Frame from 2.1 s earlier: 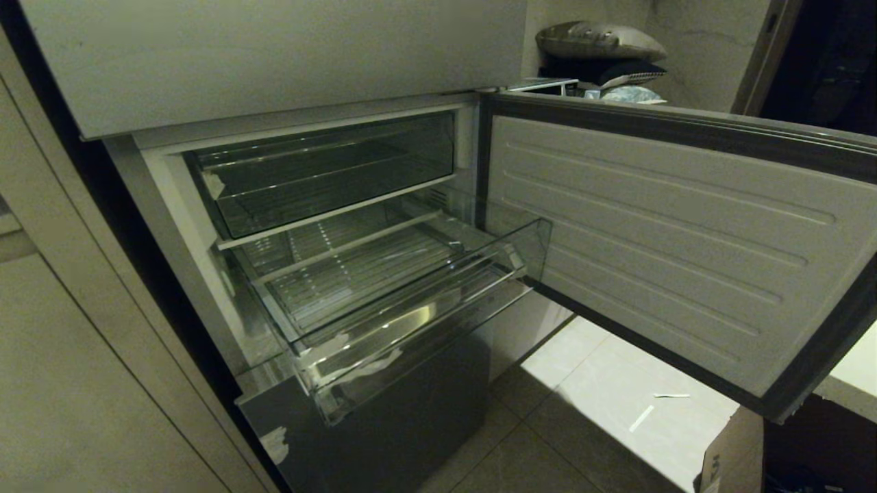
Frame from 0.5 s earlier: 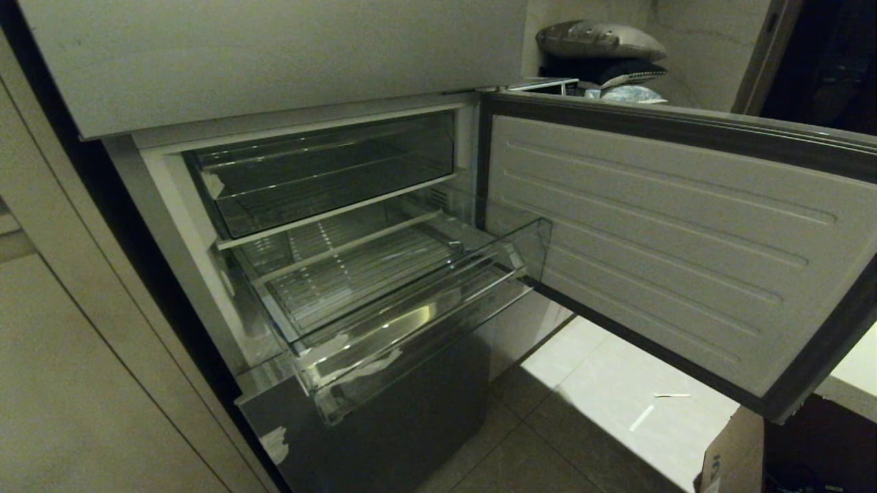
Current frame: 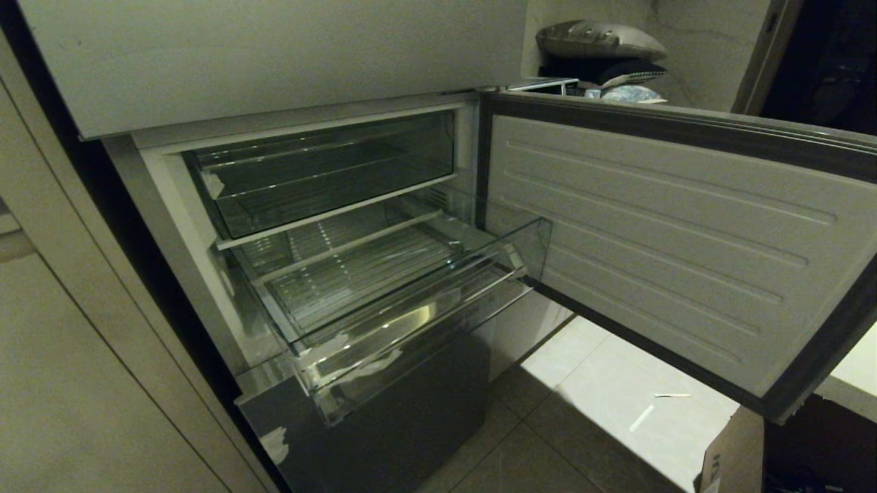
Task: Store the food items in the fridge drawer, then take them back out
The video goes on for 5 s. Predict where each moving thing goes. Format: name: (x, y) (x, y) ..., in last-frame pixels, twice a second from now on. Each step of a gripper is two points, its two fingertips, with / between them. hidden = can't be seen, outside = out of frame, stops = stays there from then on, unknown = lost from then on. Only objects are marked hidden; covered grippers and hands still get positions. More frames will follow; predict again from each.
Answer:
brown potato: hidden hidden hidden hidden hidden hidden (861, 489) (870, 480) (856, 390) (842, 293) (769, 251)
clear plastic fridge drawer: (391, 296) (391, 296) (391, 296) (391, 296) (391, 296) (390, 296) (389, 296) (487, 289) (542, 293) (595, 296) (606, 297)
grey fridge door: (671, 238) (671, 238) (671, 238) (671, 238) (671, 238) (671, 238) (670, 238) (738, 249) (767, 251) (792, 253) (798, 253)
right gripper: outside outside outside outside outside outside outside outside outside (800, 268)/(843, 262) (735, 246)/(775, 240)

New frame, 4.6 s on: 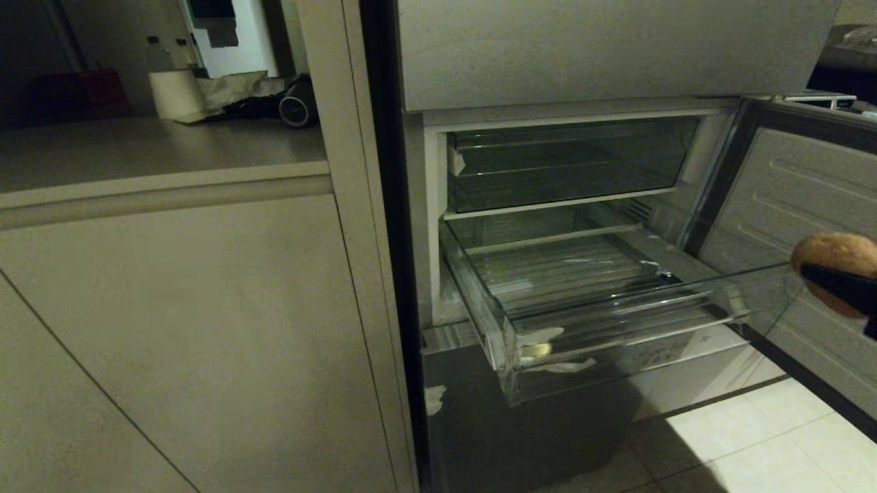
brown potato: (839, 274) (752, 245) (668, 229) (613, 266) (593, 254) (596, 255) (593, 255) (541, 251) (489, 248) (436, 246) (380, 252)
clear plastic fridge drawer: (606, 297) (606, 297) (606, 297) (606, 297) (606, 297) (606, 297) (606, 297) (544, 294) (483, 291) (422, 291) (361, 301)
grey fridge door: (798, 253) (798, 253) (798, 253) (798, 253) (798, 253) (798, 253) (798, 253) (766, 251) (735, 248) (699, 244) (644, 233)
right gripper: (800, 268)/(843, 262) (719, 240)/(758, 234) (643, 214)/(681, 210) (623, 215)/(666, 211) (657, 239)/(699, 234) (780, 293)/(819, 285) outside outside outside outside outside

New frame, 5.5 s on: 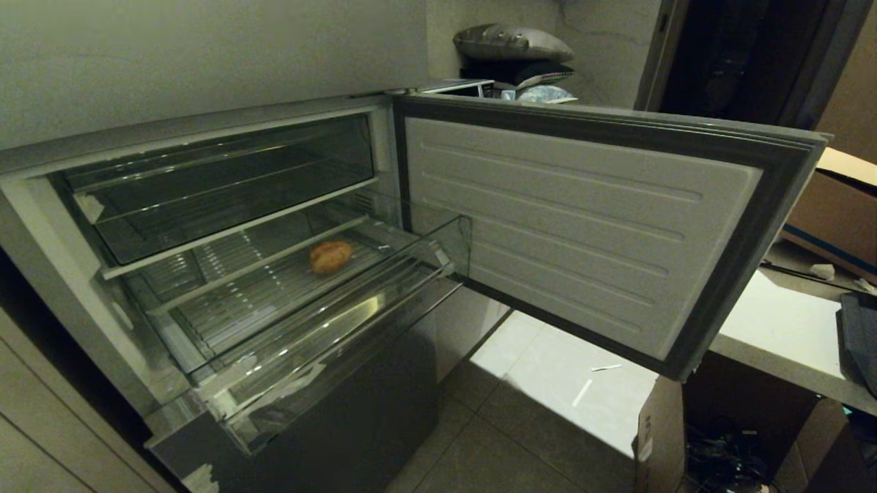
brown potato: (329, 257) (329, 257) (329, 257) (329, 257) (329, 257) (329, 257) (329, 257) (329, 257) (329, 257) (332, 257) (393, 249)
clear plastic fridge drawer: (304, 311) (304, 311) (304, 311) (304, 311) (304, 311) (304, 311) (304, 311) (304, 311) (304, 311) (308, 310) (374, 299)
grey fridge door: (593, 223) (593, 223) (593, 223) (593, 223) (593, 223) (593, 223) (593, 223) (593, 223) (593, 223) (597, 224) (659, 235)

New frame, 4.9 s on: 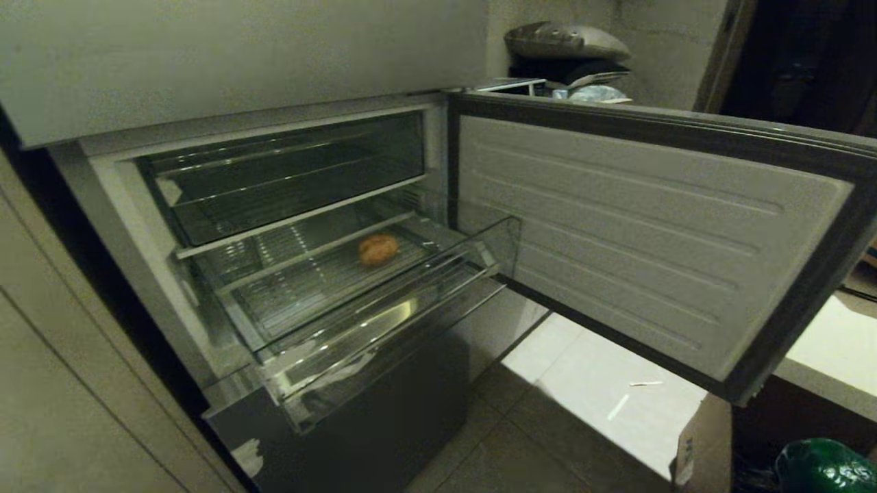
brown potato: (377, 249) (494, 247) (579, 252) (592, 255) (592, 255) (592, 255) (592, 255) (592, 255) (592, 255) (586, 249) (565, 231)
glossy green vegetable: (826, 472) (835, 461) (838, 387) (786, 274) (692, 221) (643, 299) (621, 296) (611, 291) (612, 292) (599, 281) (563, 253)
clear plastic fridge drawer: (356, 300) (488, 290) (587, 295) (602, 297) (602, 297) (602, 297) (602, 297) (602, 297) (602, 297) (594, 287) (571, 260)
grey fridge door: (647, 233) (736, 247) (787, 253) (795, 253) stops
right gripper: outside (802, 472)/(861, 459) (799, 395)/(858, 379) (746, 281)/(804, 270) (663, 225)/(711, 218) (601, 225)/(648, 218) (636, 235)/(667, 228) (680, 295)/(697, 290) (696, 347)/(704, 344) (642, 312)/(649, 310) (589, 258)/(596, 256)

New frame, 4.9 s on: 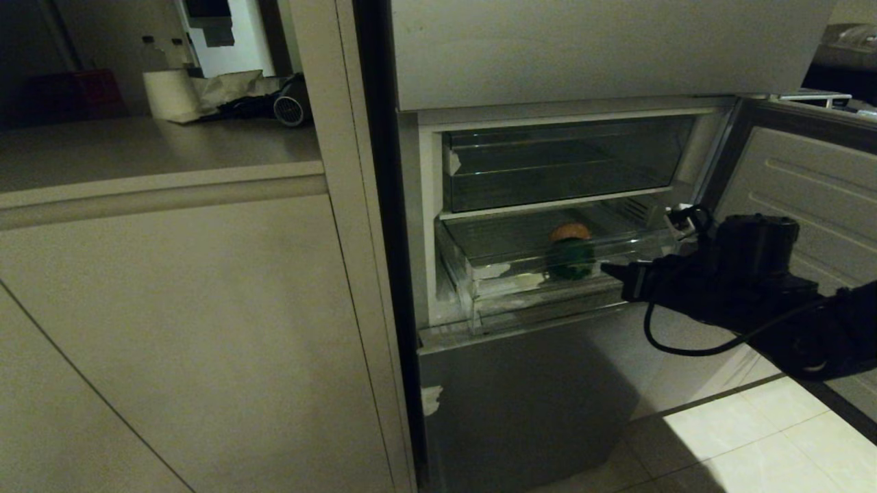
brown potato: (571, 236) (552, 222) (544, 216) (544, 216) (544, 216) (544, 216) (522, 216) (466, 213) (411, 215) (356, 219) (352, 219)
glossy green vegetable: (570, 259) (550, 243) (547, 238) (547, 238) (547, 238) (547, 238) (525, 238) (470, 236) (415, 239) (360, 245) (356, 245)
clear plastic fridge drawer: (577, 266) (561, 251) (558, 248) (558, 248) (558, 248) (558, 248) (533, 248) (470, 248) (408, 252) (347, 258) (343, 259)
grey fridge door: (795, 253) (795, 253) (795, 253) (795, 253) (795, 253) (795, 253) (782, 253) (748, 253) (710, 249) (667, 240) (665, 240)
right gripper: (600, 267)/(607, 264) (572, 248)/(579, 246) (607, 254)/(614, 251) (665, 255)/(671, 252) outside outside outside outside outside outside outside

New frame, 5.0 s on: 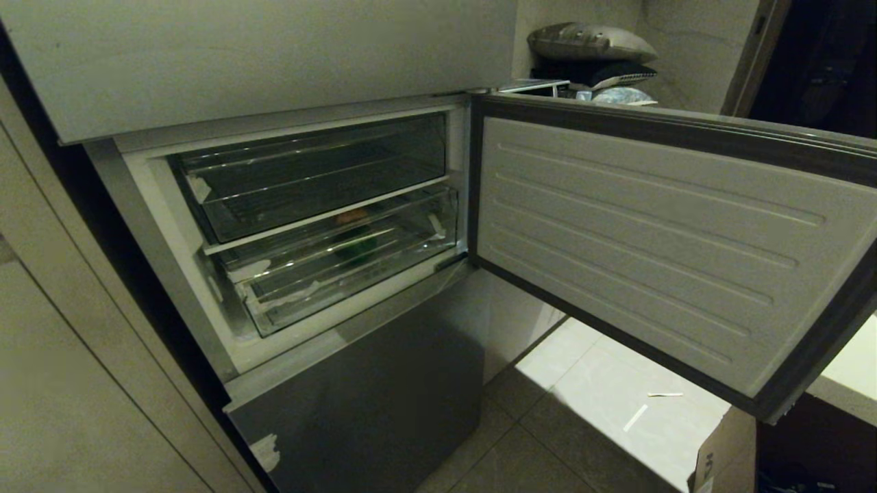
grey fridge door: (665, 240) (665, 240) (665, 240) (665, 240) (665, 240) (665, 241) (664, 247) (663, 255) (660, 268) (655, 278) (647, 284)

